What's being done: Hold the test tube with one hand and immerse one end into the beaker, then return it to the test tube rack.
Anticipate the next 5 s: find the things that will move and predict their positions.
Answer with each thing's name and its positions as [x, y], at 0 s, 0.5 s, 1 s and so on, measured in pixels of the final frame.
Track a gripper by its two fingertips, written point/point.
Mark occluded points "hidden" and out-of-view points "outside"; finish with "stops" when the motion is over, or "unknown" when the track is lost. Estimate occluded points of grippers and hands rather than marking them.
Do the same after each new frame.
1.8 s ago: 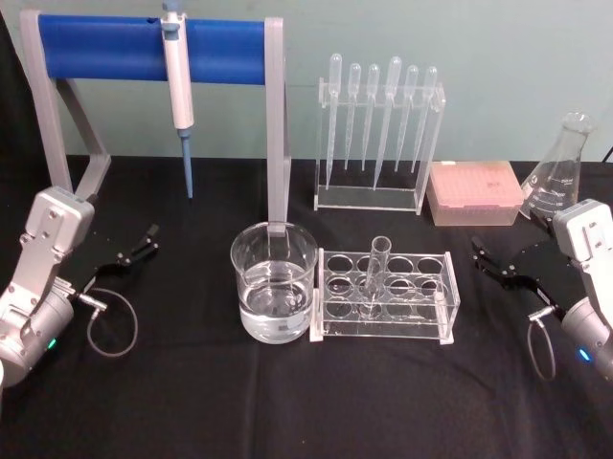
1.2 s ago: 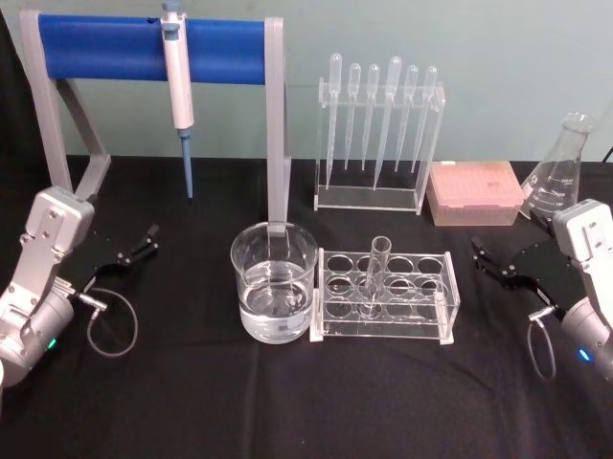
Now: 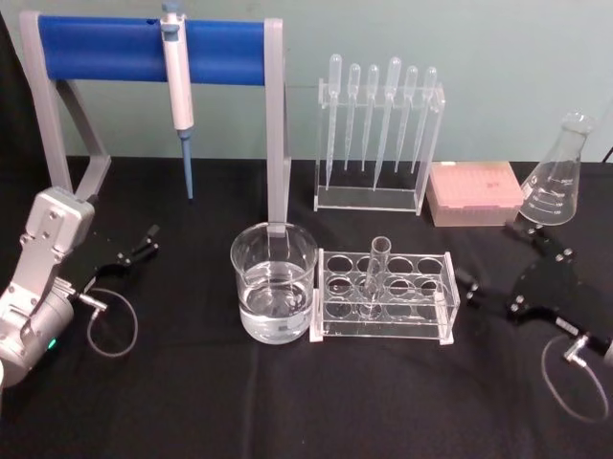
glass test tube: [374, 278] [374, 278] [374, 278] [374, 278] [374, 278] [374, 278] [376, 276] [379, 273] [382, 259] [385, 221] [396, 180]
robot's right gripper: [456, 282]/[502, 235] [412, 320]/[443, 262] [378, 320]/[405, 260] [359, 299]/[386, 242] [354, 290]/[383, 236] [355, 288]/[382, 237] [361, 275]/[375, 248] [366, 269]/[373, 255] [374, 248]/[381, 235] [373, 207]/[379, 193] [387, 159]/[394, 146]

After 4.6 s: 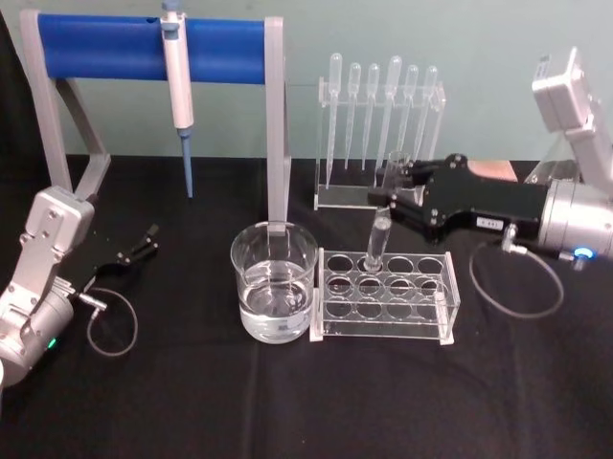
glass test tube: [386, 212] [398, 172] [402, 162] [400, 168] stops
robot's right gripper: [374, 197]/[380, 183] [388, 154]/[395, 141] [390, 144]/[398, 131] [388, 154]/[396, 141] stops

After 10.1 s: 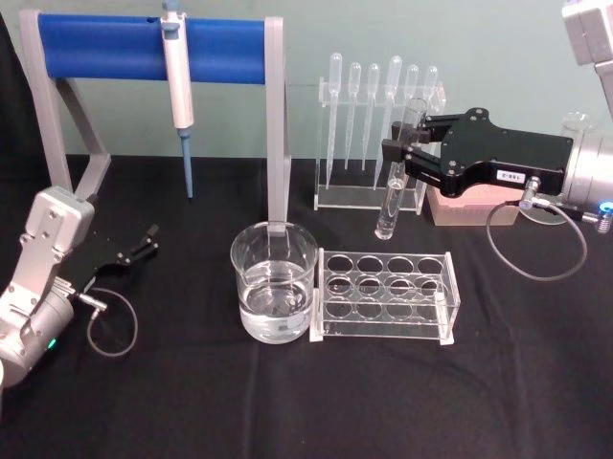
glass test tube: [399, 169] [399, 169] [393, 163] [329, 144] [289, 175] [289, 229] [285, 233] [282, 236] [278, 239] [276, 253] [276, 258]
robot's right gripper: [389, 153]/[396, 140] [389, 153]/[396, 140] [381, 146]/[388, 133] [313, 127]/[319, 113] [274, 162]/[280, 148] [275, 217]/[280, 204] [277, 227]/[282, 214] [268, 220]/[273, 207] [264, 221]/[269, 208] [262, 240]/[267, 227] [262, 245]/[267, 232]

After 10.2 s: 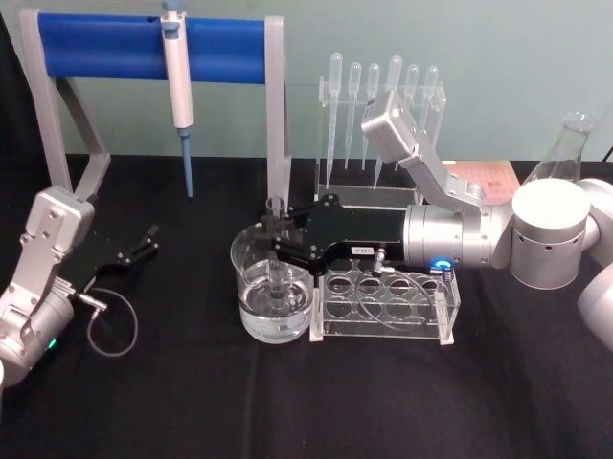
glass test tube: [276, 257] [276, 257] [276, 257] [276, 257] [276, 257] [276, 257] [276, 256] [280, 246] [297, 216] [313, 185] [323, 166]
robot's right gripper: [262, 244]/[267, 231] [262, 244]/[267, 231] [262, 244]/[267, 231] [262, 244]/[267, 231] [262, 244]/[267, 231] [262, 244]/[267, 231] [262, 244]/[267, 231] [264, 235]/[269, 221] [264, 203]/[269, 189] [284, 164]/[290, 148] [337, 169]/[343, 153]

